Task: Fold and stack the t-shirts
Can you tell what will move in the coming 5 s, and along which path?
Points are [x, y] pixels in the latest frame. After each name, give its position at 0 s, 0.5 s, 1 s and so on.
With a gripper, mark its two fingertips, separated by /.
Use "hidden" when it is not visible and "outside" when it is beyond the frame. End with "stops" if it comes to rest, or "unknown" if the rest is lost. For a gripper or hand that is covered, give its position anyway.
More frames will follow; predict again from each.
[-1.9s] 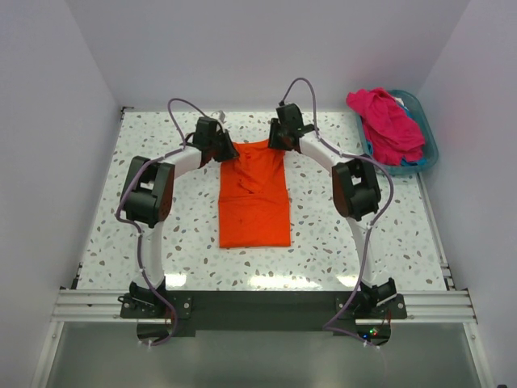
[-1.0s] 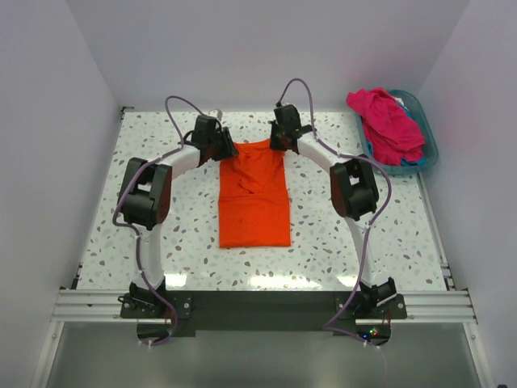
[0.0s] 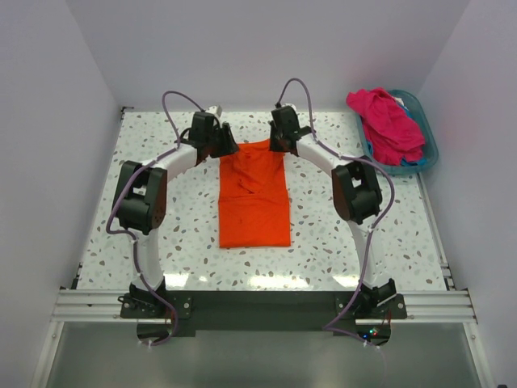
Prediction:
robot's left gripper: [229, 151]/[239, 148] [229, 153]/[239, 150] [229, 153]/[239, 150] [229, 154]/[239, 151] [229, 155]/[239, 152] [228, 158]/[238, 155] [227, 156]/[238, 153] [208, 189]/[222, 182] [211, 236]/[223, 229] [215, 246]/[226, 238] [224, 244]/[226, 243]
robot's right gripper: [271, 146]/[275, 146] [268, 145]/[273, 145] [269, 148]/[274, 148] [270, 148]/[271, 148] [268, 147]/[268, 147] [261, 152]/[261, 152] [258, 150]/[265, 150] [257, 137]/[279, 137] [286, 224]/[299, 225] [285, 240]/[296, 243] [286, 243]/[287, 243]

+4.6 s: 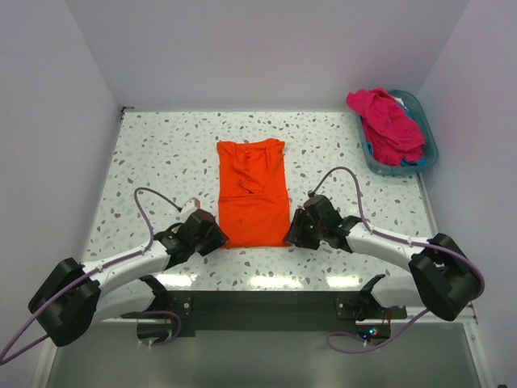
orange t-shirt: [254, 195] [254, 195] [258, 207] [258, 191] [258, 179] [258, 174] [261, 172] [264, 170] stops
robot's left gripper: [218, 244]/[227, 238] [226, 244]/[226, 244] [230, 248]/[230, 248] [234, 192]/[234, 192] [238, 147]/[238, 147] [223, 139]/[238, 127] [242, 141]/[246, 140] [234, 152]/[238, 151] [220, 146]/[237, 138] [225, 155]/[241, 151] [240, 163]/[248, 161]
robot's right gripper: [284, 240]/[294, 244] [286, 243]/[286, 243] [285, 254]/[285, 254] [287, 199]/[287, 199] [290, 159]/[290, 159] [293, 142]/[306, 149] [279, 156]/[281, 157] [291, 156]/[293, 156] [288, 150]/[294, 155] [287, 132]/[295, 136] [289, 141]/[298, 145]

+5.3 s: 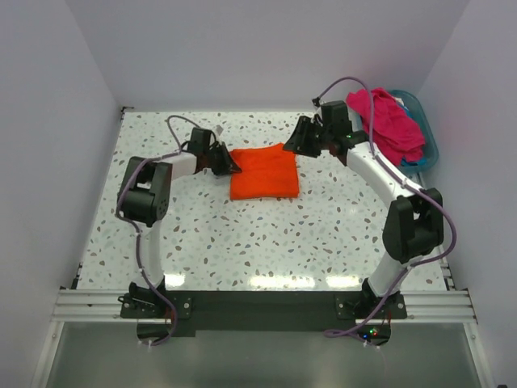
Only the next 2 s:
orange t-shirt: [264, 172] [162, 191] [130, 219] stops
robot's left gripper: [240, 170]/[240, 170] [139, 200]/[139, 200] [112, 245]/[112, 242] [88, 248]/[89, 218] [177, 184]/[197, 165]
robot's right gripper: [284, 147]/[293, 150] [280, 158]/[289, 160] [276, 167]/[285, 168] [275, 167]/[284, 168] [277, 162]/[287, 163]

